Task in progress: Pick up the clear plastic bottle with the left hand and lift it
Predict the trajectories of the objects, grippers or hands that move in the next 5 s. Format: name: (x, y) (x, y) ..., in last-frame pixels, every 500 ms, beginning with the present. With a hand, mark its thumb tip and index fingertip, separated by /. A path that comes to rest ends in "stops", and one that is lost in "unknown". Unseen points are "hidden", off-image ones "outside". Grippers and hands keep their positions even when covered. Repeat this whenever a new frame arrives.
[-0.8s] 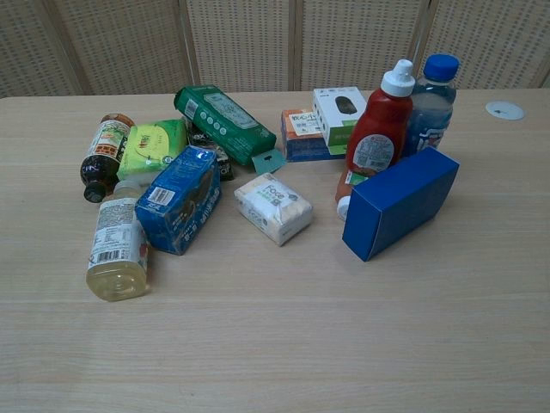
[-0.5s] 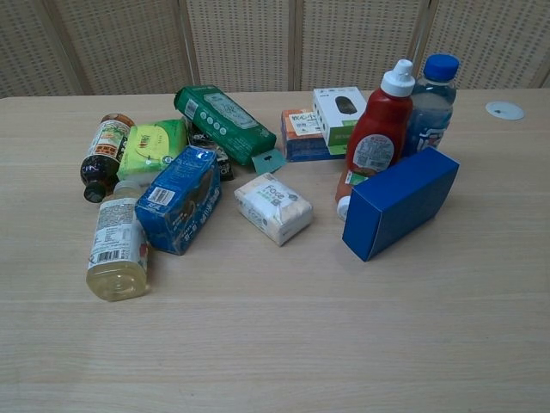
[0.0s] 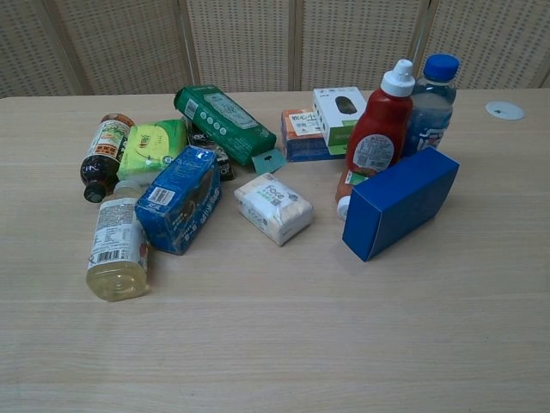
clear plastic bottle of pale yellow drink: (119, 243) (119, 243) (119, 243) (122, 243) (133, 241) (152, 238) (158, 237) (158, 237) (158, 237) (154, 240) (137, 246)
blue cookie box with barcode: (179, 200) (179, 200) (179, 200) (179, 200) (186, 200) (201, 198) (208, 197) stops
left robot hand: outside outside (0, 297)/(0, 263) (39, 311)/(29, 285) (72, 324)/(68, 295) (94, 328)/(110, 289) (84, 315)/(121, 254) (57, 287)/(124, 197) (92, 277)/(152, 198) (119, 274)/(170, 213) (122, 265)/(156, 230)

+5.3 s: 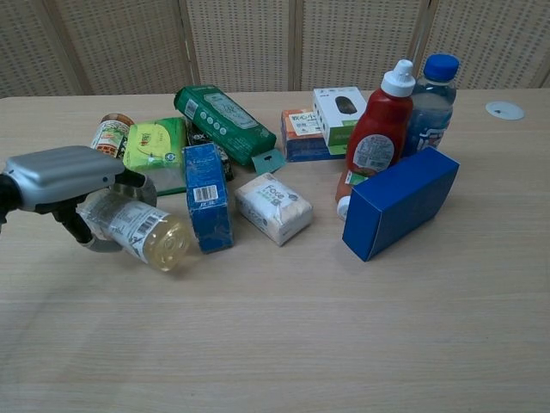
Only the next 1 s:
clear plastic bottle of pale yellow drink: (132, 227) (99, 28) hidden
left robot hand: (121, 248)/(150, 213) (97, 61)/(122, 10) outside

